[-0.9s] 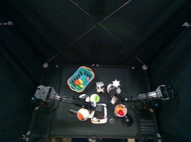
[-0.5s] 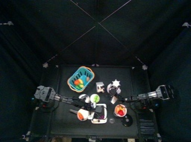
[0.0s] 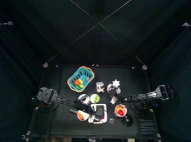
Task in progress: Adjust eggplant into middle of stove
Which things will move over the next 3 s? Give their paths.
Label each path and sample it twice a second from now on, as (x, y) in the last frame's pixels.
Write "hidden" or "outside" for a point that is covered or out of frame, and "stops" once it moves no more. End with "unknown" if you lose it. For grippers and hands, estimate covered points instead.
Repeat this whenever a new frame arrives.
purple eggplant: (101, 117) (101, 117) (101, 117) (101, 117) (100, 115) (100, 113) (100, 112)
robot's left gripper: (98, 119) (99, 119) (101, 117) (101, 116) (100, 116) (99, 112) (99, 112)

